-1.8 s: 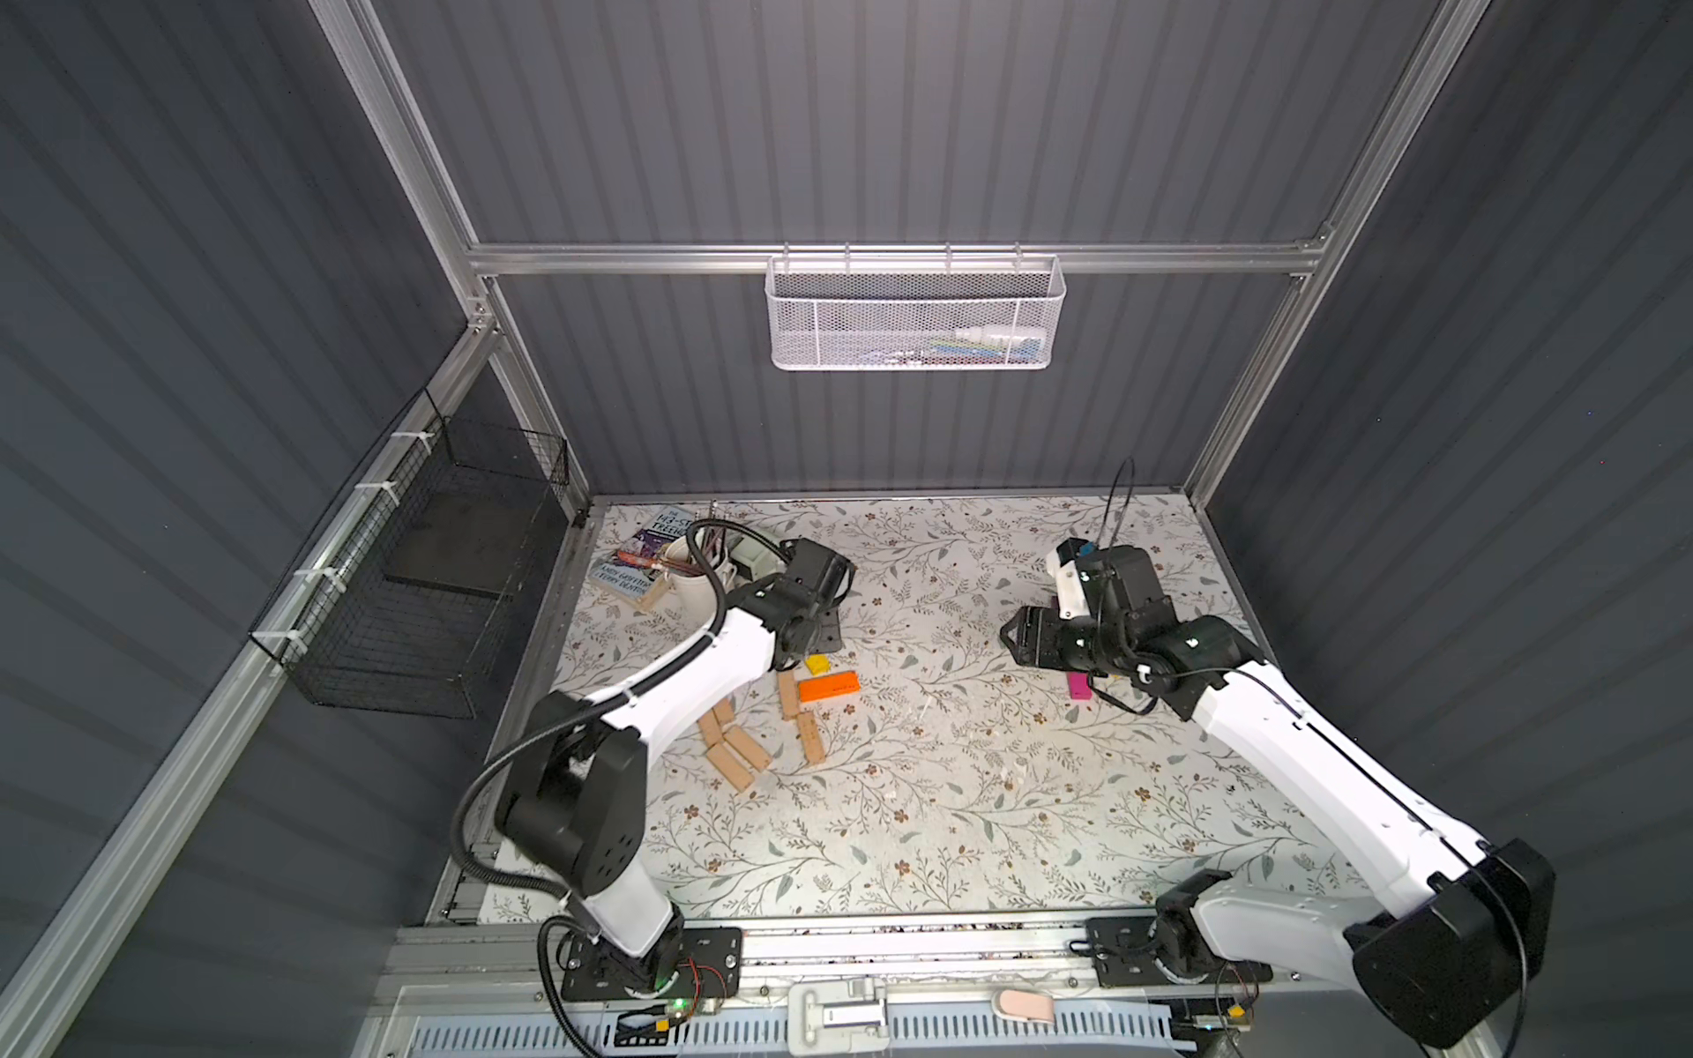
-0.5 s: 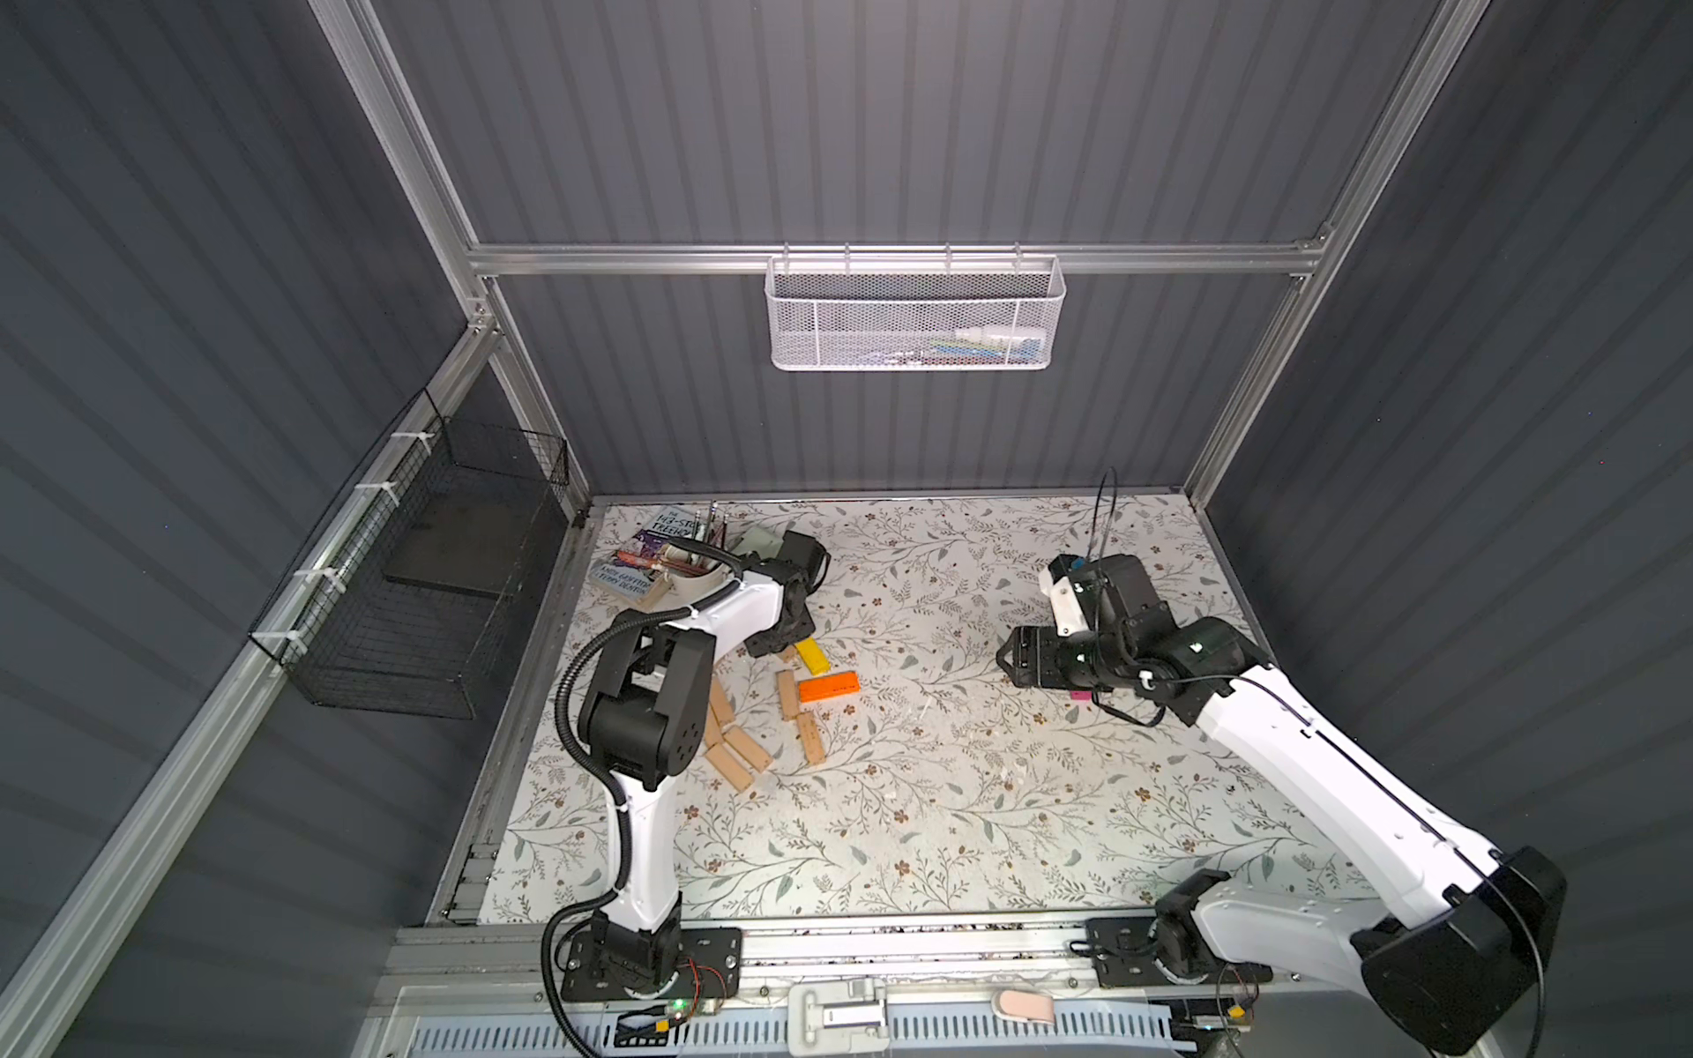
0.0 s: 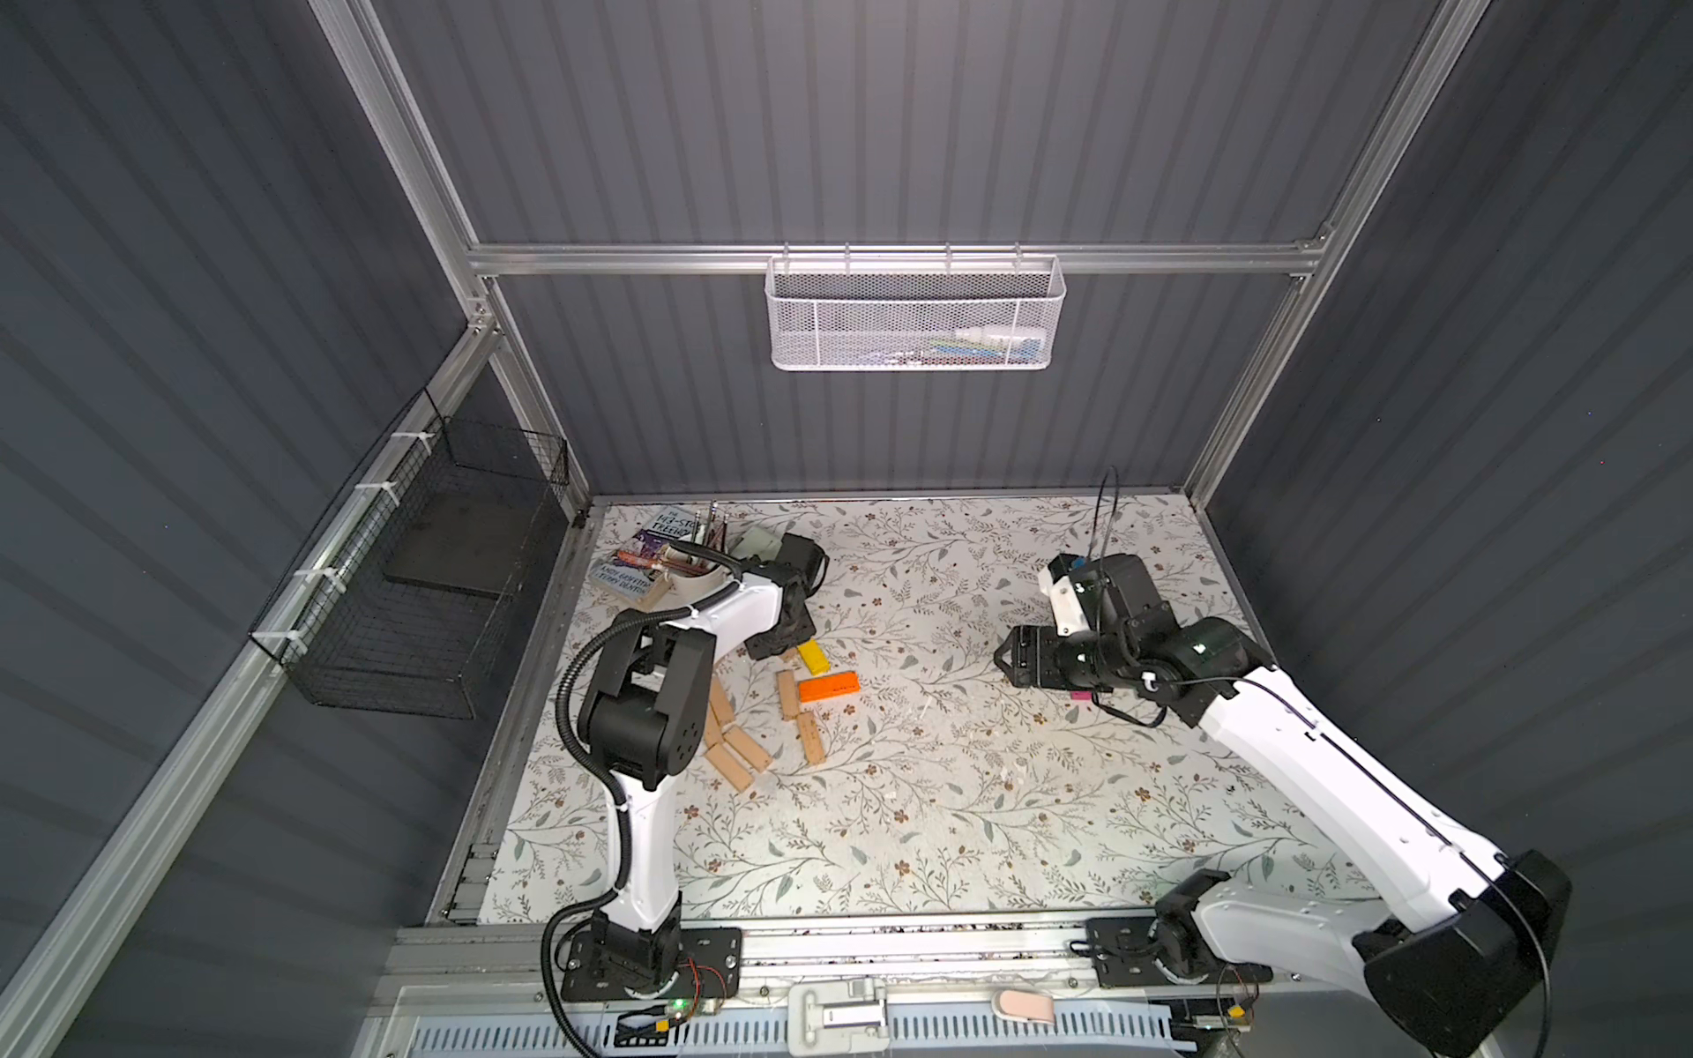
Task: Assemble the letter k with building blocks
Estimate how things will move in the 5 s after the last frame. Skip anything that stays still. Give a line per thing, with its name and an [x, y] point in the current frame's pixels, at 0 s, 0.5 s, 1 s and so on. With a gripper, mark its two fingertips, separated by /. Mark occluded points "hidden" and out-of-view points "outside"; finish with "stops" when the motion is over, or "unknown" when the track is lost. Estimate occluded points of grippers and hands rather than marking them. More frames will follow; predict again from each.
robot's left gripper: [761, 645]/[785, 635] [765, 651]/[779, 646] [826, 622]/[842, 618] [932, 627]/[948, 625] [944, 624]/[959, 624] [938, 621]/[953, 620] [933, 620]/[953, 618] [928, 622]/[953, 619] [834, 581]/[863, 573] [764, 658]/[793, 650] [770, 697]/[798, 690]
robot's right gripper: [995, 658]/[1045, 662] [998, 655]/[1049, 661] [1030, 636]/[1090, 651] [1056, 647]/[1119, 672] [1052, 655]/[1115, 680] [1053, 658]/[1115, 682] [1053, 657]/[1116, 682] [1053, 656]/[1115, 682] [1021, 664]/[1080, 683] [981, 662]/[1037, 673] [989, 659]/[1047, 671]

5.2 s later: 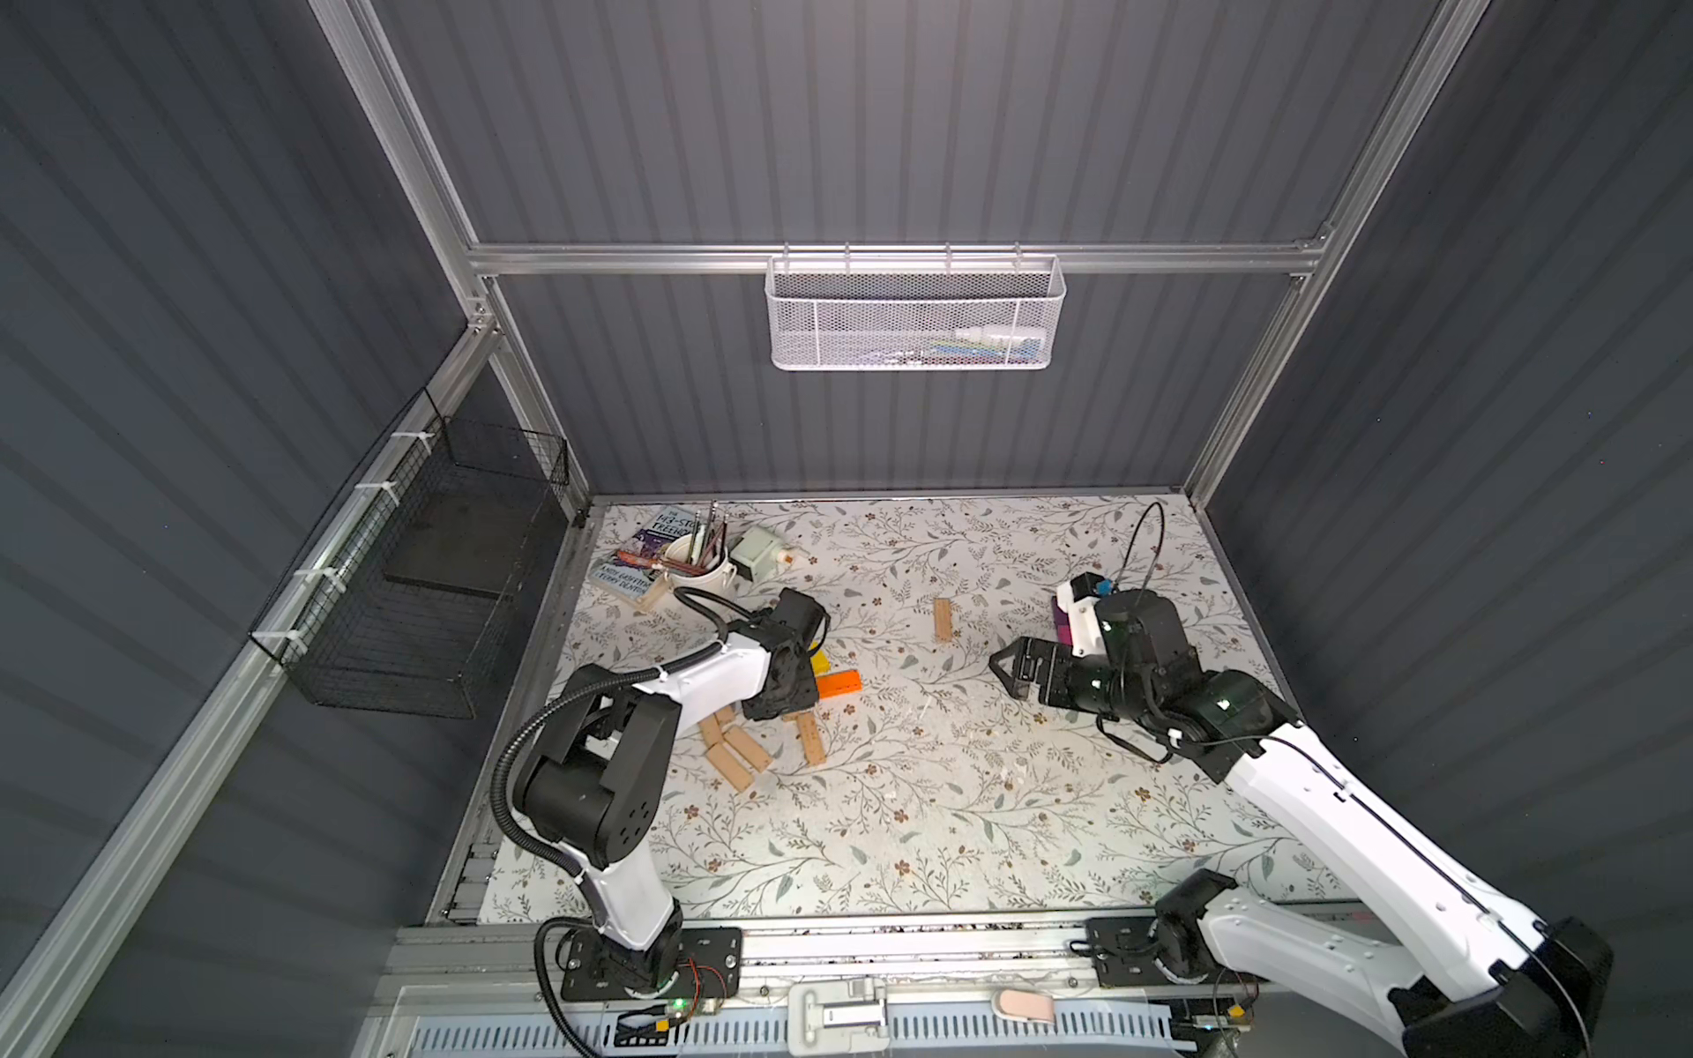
robot's left gripper: [771, 705]/[799, 697] [776, 704]/[792, 700] [791, 678]/[807, 674] [921, 663]/[937, 662] [942, 674]/[957, 673] [939, 673]/[964, 672] [866, 625]/[891, 623] [802, 663]/[840, 692] [791, 664]/[844, 716] stops
robot's right gripper: [991, 662]/[1048, 674] [991, 662]/[1049, 675] [1005, 655]/[1065, 669] [1027, 649]/[1088, 668] [1030, 655]/[1092, 675] [1030, 657]/[1092, 679] [1007, 662]/[1048, 677] [952, 661]/[986, 670] [939, 656]/[966, 663] [940, 661]/[957, 664] [934, 654]/[951, 657]

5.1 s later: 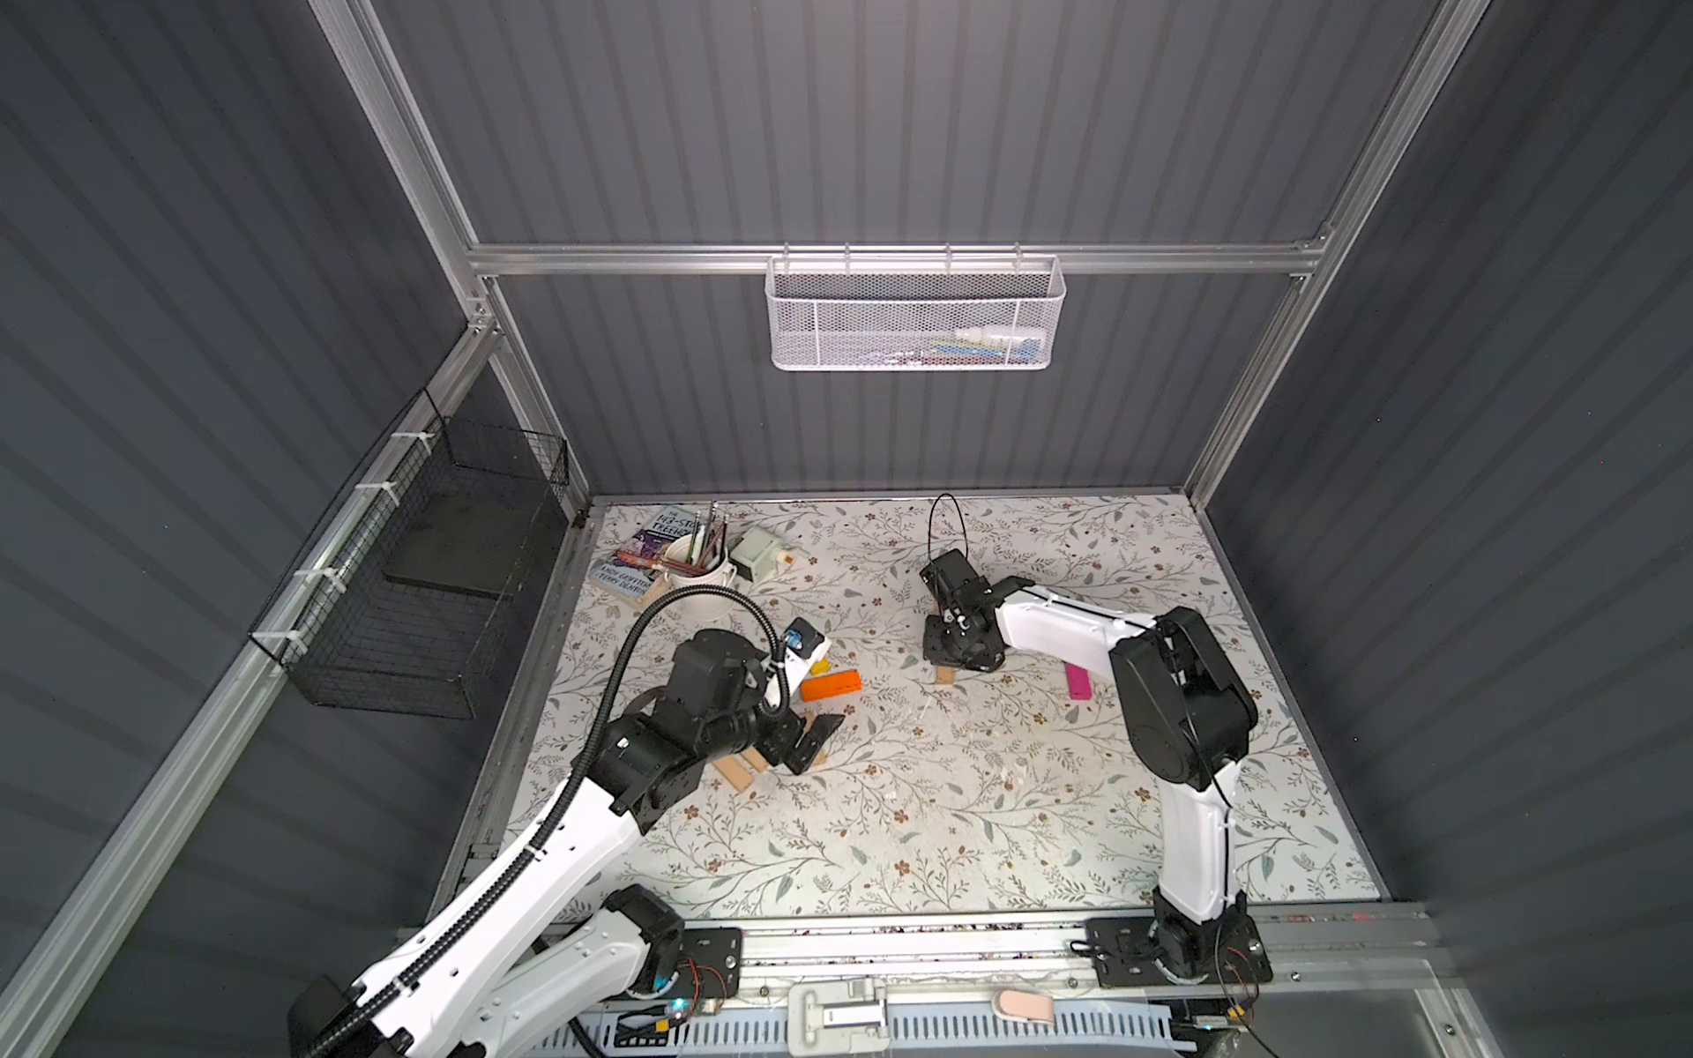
robot's left gripper: [787, 667]/[841, 719] [787, 667]/[841, 719] [787, 668]/[841, 720] [786, 667]/[839, 719] [785, 667]/[839, 718] [783, 668]/[837, 719] [781, 669]/[836, 719] [753, 688]/[803, 694] [792, 738]/[827, 733] stops
robot's right gripper: [934, 655]/[951, 657] [932, 657]/[952, 660] [932, 656]/[951, 658] [931, 655]/[951, 657] [930, 657]/[950, 659] [930, 656]/[950, 659] [925, 656]/[951, 659] [929, 605]/[978, 615] [965, 608]/[1028, 616] stops

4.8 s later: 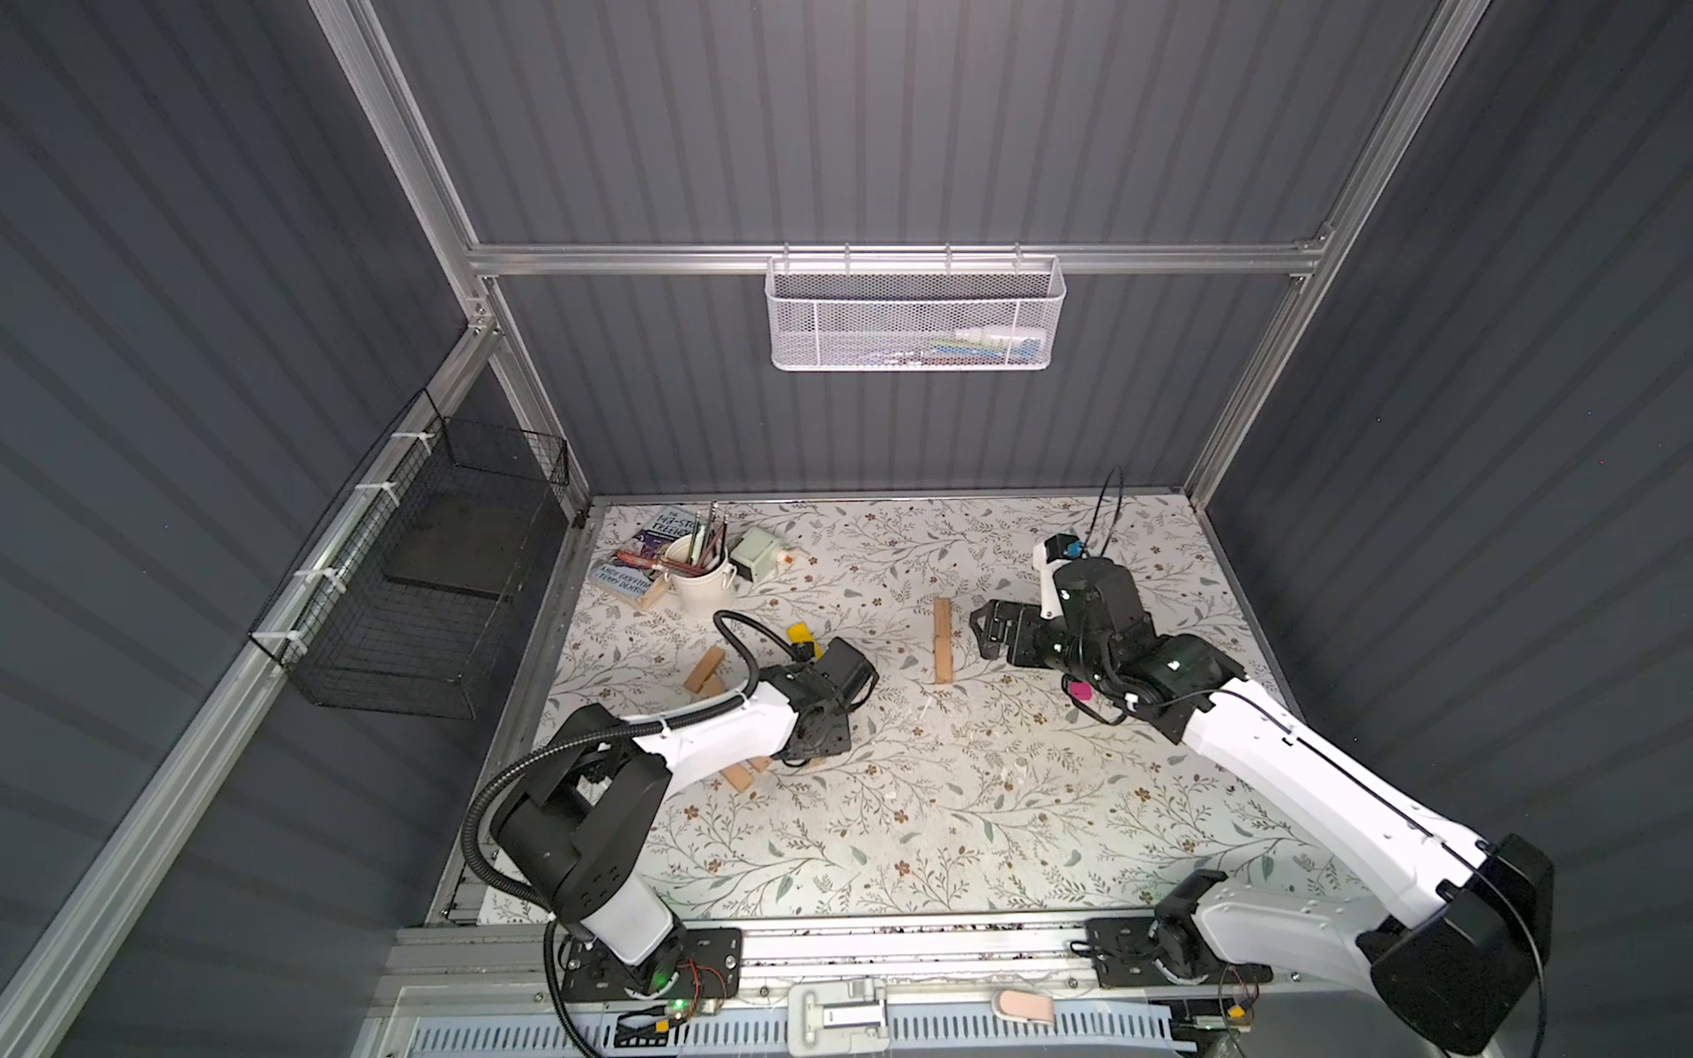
robot's left gripper: [802, 739]/[827, 736] [804, 745]/[820, 743] [869, 734]/[886, 733] [921, 723]/[938, 723] [937, 711]/[956, 711] [937, 705]/[959, 705] [845, 628]/[878, 636] [811, 687]/[847, 756] [815, 697]/[845, 773] stops
robot's right gripper: [972, 618]/[1036, 624] [975, 619]/[1039, 625] [986, 614]/[1051, 623] [1006, 615]/[1073, 628] [1009, 618]/[1076, 630] [1009, 618]/[1076, 632] [999, 648]/[1043, 661] [944, 687]/[981, 693] [930, 690]/[961, 694] stops

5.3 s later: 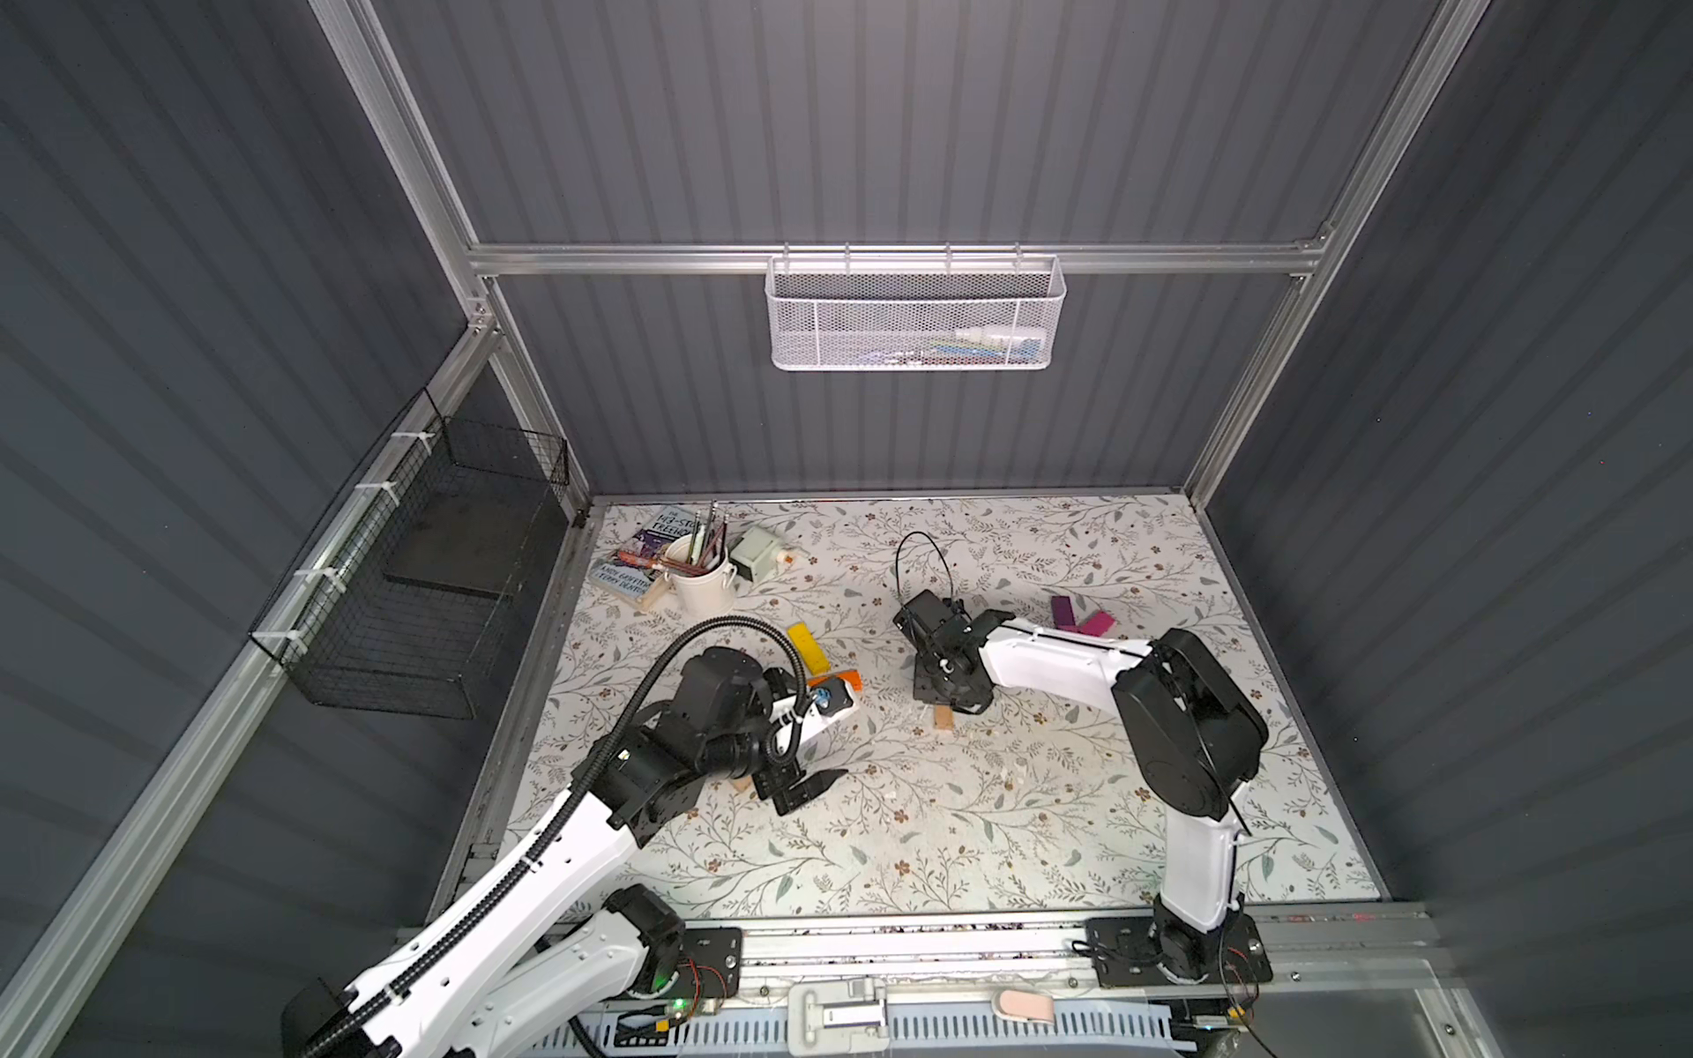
yellow block: [809, 648] [809, 648] [809, 648] [809, 648] [809, 648] hidden hidden [809, 649] [831, 648] [940, 635] [1005, 633]
robot's left gripper: [813, 696]/[843, 771] [813, 697]/[843, 772] [813, 697]/[843, 772] [812, 696]/[842, 771] [776, 672]/[827, 713] [772, 660]/[816, 658] [777, 660]/[813, 655] [788, 654]/[823, 648] [801, 652]/[818, 649] [911, 617]/[929, 620] [1000, 657]/[1015, 666]
robot's right gripper: [932, 689]/[951, 691] [932, 688]/[952, 689] [932, 689]/[953, 690] [930, 689]/[954, 690] [931, 646]/[980, 652] [978, 618]/[1046, 621] [974, 624]/[1042, 622] [970, 628]/[1038, 624] [971, 633]/[1039, 629] [1034, 609]/[1104, 627] [1071, 621]/[1138, 646]

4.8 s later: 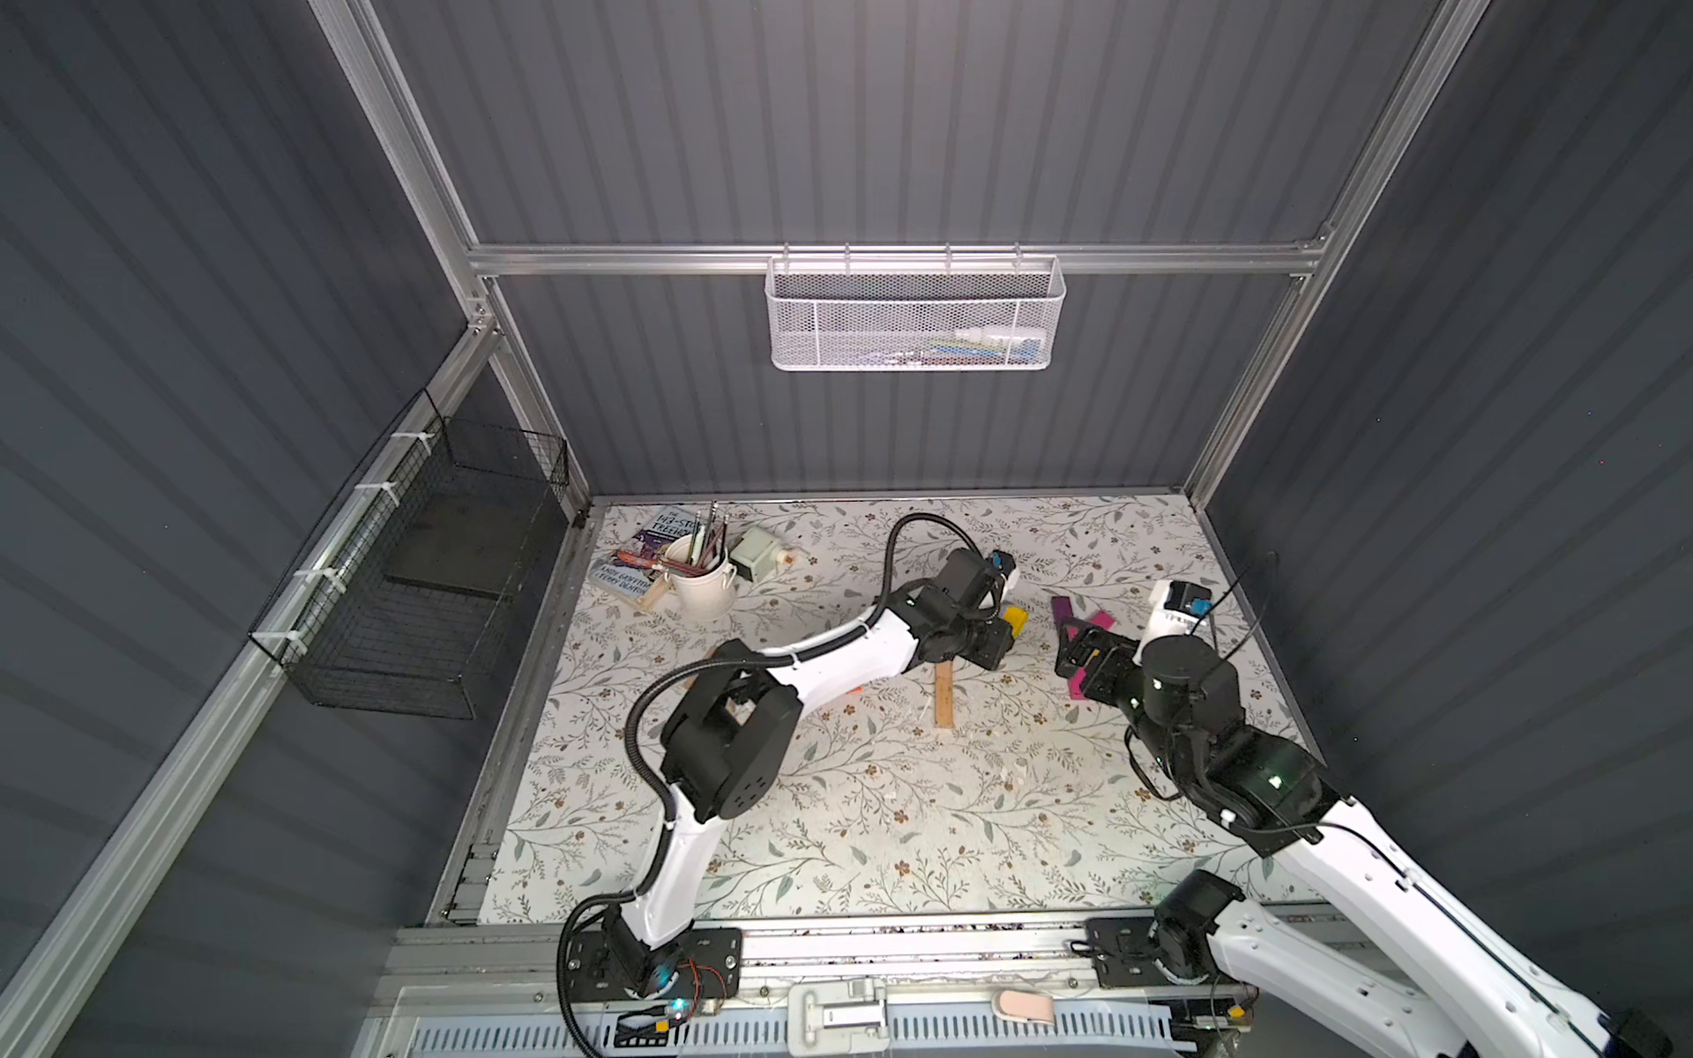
yellow block: [1005, 627] [1005, 643] [1005, 659] [1005, 672] [1005, 672] [1005, 672] [1005, 671] [1005, 670] [1001, 663] [991, 651] [983, 647]
robot's left gripper: [992, 633]/[1008, 640] [1002, 665]/[1017, 674] [995, 662]/[1018, 676] [935, 617]/[959, 634] [847, 682]/[870, 728] [839, 700]/[859, 764] stops
robot's right gripper: [1063, 619]/[1131, 643] [1073, 625]/[1140, 650] [1078, 633]/[1146, 663] [1062, 647]/[1102, 672] [1011, 664]/[1049, 685] [990, 665]/[1025, 680] [988, 669]/[1014, 680] [991, 675]/[1011, 685] [988, 661]/[1004, 673] [973, 646]/[989, 662] [965, 641]/[981, 659]

